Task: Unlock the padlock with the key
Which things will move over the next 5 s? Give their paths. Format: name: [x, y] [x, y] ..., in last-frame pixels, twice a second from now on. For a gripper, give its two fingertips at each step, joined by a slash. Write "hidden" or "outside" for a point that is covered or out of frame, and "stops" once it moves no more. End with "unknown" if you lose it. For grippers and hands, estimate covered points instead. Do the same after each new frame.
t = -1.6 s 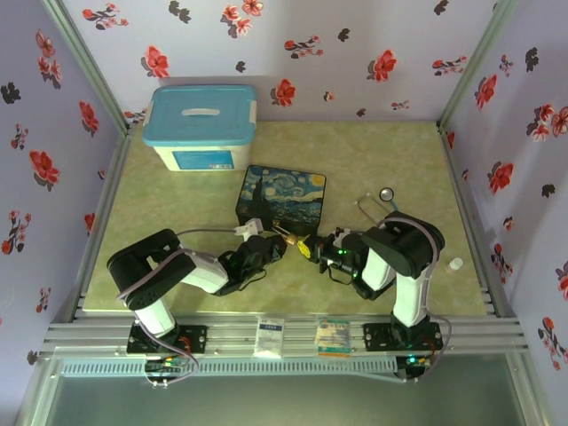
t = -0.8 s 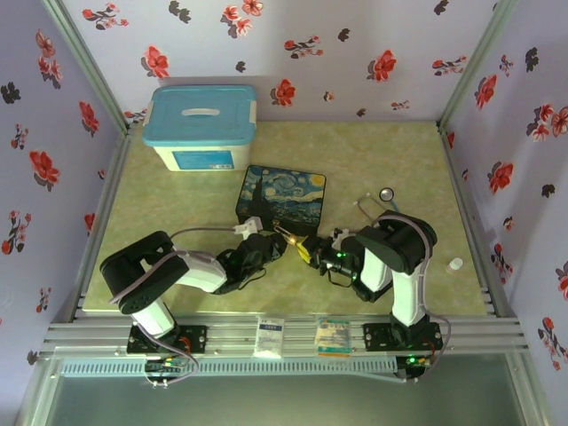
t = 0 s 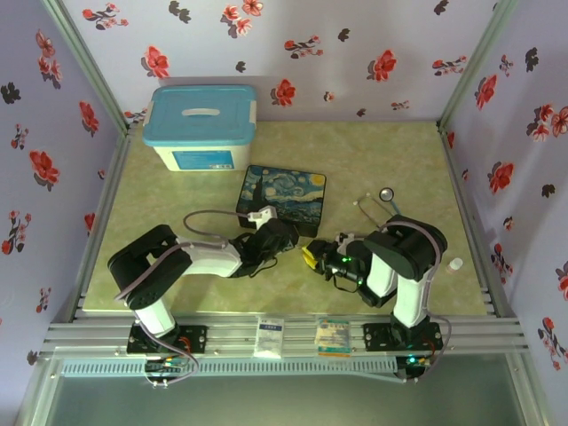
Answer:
robot's left gripper: [286, 233]/[294, 229] [286, 231]/[295, 230] [282, 233]/[293, 233] [286, 228]/[294, 228] [291, 224]/[299, 223] [284, 210]/[292, 209] [263, 220]/[271, 218] [260, 221]/[268, 219] [258, 224]/[266, 222] stops
robot's right gripper: [304, 246]/[305, 252] [305, 247]/[306, 252] [306, 249]/[307, 253] [321, 232]/[329, 235] [325, 245]/[334, 246] [313, 238]/[324, 237] [299, 235]/[312, 233] [294, 234]/[308, 231] [291, 234]/[304, 230] stops

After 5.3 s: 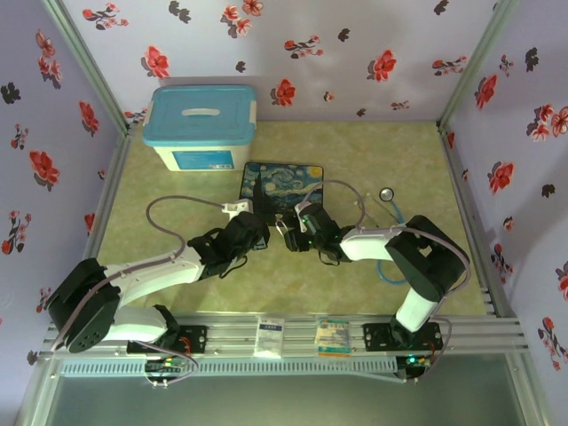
Starry Night painted box: [280, 194] [281, 193] [282, 193] [286, 190] [289, 188] [289, 188] [287, 187] [283, 186] [278, 185] [264, 184] [271, 187]
brass padlock: [285, 233] [286, 232] [288, 230] [293, 229] [296, 227] [296, 226] hidden [294, 222] [292, 219] [284, 214] [292, 219]
robot's left gripper: [256, 226]/[264, 224] [256, 226]/[264, 224] [256, 225]/[264, 223] [251, 199]/[274, 197] [276, 190]/[295, 197] [279, 191]/[292, 197] [278, 192]/[290, 197] [277, 195]/[288, 200] [275, 195]/[286, 200] [268, 197]/[281, 205] [256, 201]/[280, 220]
robot's right gripper: [288, 235]/[302, 230] [290, 235]/[300, 231] [292, 235]/[300, 232] [294, 235]/[301, 235] [294, 236]/[299, 237] [295, 235]/[298, 236] [296, 235]/[299, 235] [296, 233]/[298, 233] [289, 228]/[290, 229] [282, 220]/[283, 221] [290, 228]/[291, 229]

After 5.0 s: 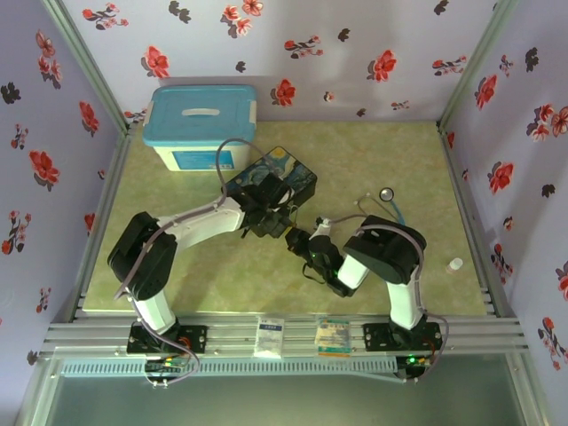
Starry Night painted box: [271, 187] [269, 189] [267, 188] [263, 185] [260, 183] [261, 183] [259, 182] [261, 181] [265, 179] [279, 180] [291, 187]
brass padlock: [292, 219] [288, 225] [286, 224] hidden hidden hidden hidden [289, 198] [291, 198] [301, 202] [306, 210]
robot's left gripper: [256, 201]/[280, 219] [253, 206]/[266, 223] [256, 208]/[261, 219] [258, 208]/[262, 217] [259, 209]/[262, 216] [259, 210]/[262, 215] [260, 210]/[262, 214] [262, 211]/[264, 214] [263, 210]/[264, 213] [264, 211]/[265, 213] [253, 224]/[256, 231]
robot's right gripper: [290, 227]/[291, 228] [286, 235]/[287, 236] [280, 229]/[282, 230] [274, 221]/[275, 223] [277, 216]/[278, 217] [283, 216]/[284, 218] [278, 204]/[278, 206] [287, 200]/[287, 201] [288, 198]/[288, 200] [295, 205]/[295, 206] [301, 219]/[301, 220]

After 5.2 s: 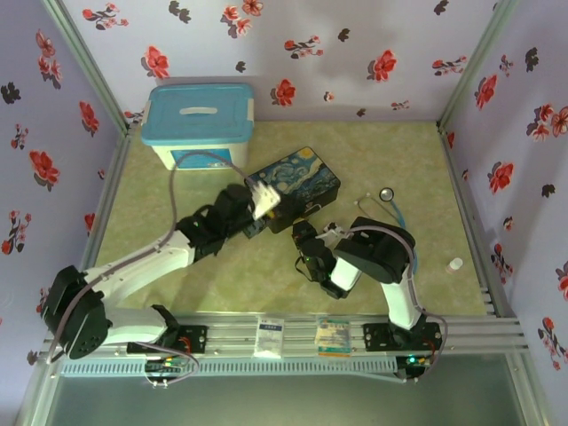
Starry Night painted box: [293, 189] [292, 188] [291, 188] [287, 187] [284, 184] [283, 184] [283, 184] [283, 184] [281, 185] [274, 188] [271, 189]
brass padlock: [306, 214] [302, 217] [298, 219] [294, 216] [293, 210] [293, 209] [293, 207] [306, 209] [322, 211] [338, 215] hidden
robot's left gripper: [256, 196]/[269, 210] [296, 166]/[320, 176] [317, 155]/[340, 164] [320, 165]/[333, 172] [318, 167]/[326, 172] [319, 167]/[324, 170] [317, 168]/[322, 170] [317, 170]/[320, 172] [315, 170]/[319, 172] [307, 176]/[312, 179] [298, 177]/[313, 186]
robot's right gripper: [299, 219]/[300, 221] [299, 222]/[300, 224] [293, 225]/[293, 227] [290, 223]/[291, 224] [284, 211]/[284, 212] [285, 210]/[285, 212] [284, 210]/[284, 211] [310, 207]/[311, 209] [311, 213]/[312, 214] [328, 216]/[330, 217] [342, 245]/[344, 245]

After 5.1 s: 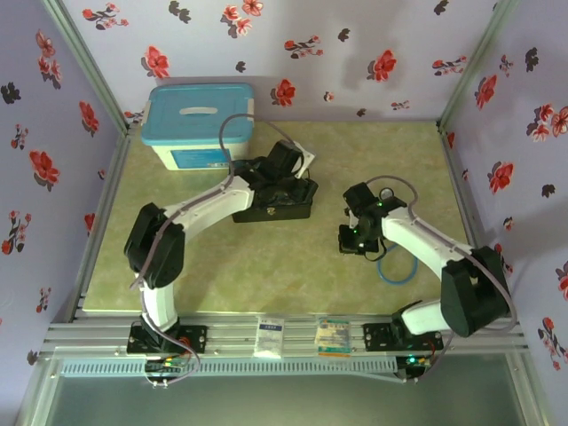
robot's left gripper: [296, 175]/[313, 184] [284, 199]/[303, 207] [282, 207]/[301, 216] [281, 209]/[300, 217] [280, 208]/[299, 217] [280, 209]/[298, 217] [279, 209]/[298, 217] [279, 209]/[298, 218] [255, 197]/[286, 208] [168, 201]/[203, 199] [147, 203]/[179, 197]
robot's right gripper: [345, 249]/[347, 249] [348, 257]/[350, 257] [348, 253]/[358, 252] [345, 247]/[352, 246] [347, 250]/[348, 250] [345, 250]/[346, 250] [347, 248]/[352, 248] [350, 247]/[357, 247] [346, 220]/[378, 222] [395, 200]/[429, 207] [401, 202]/[432, 212]

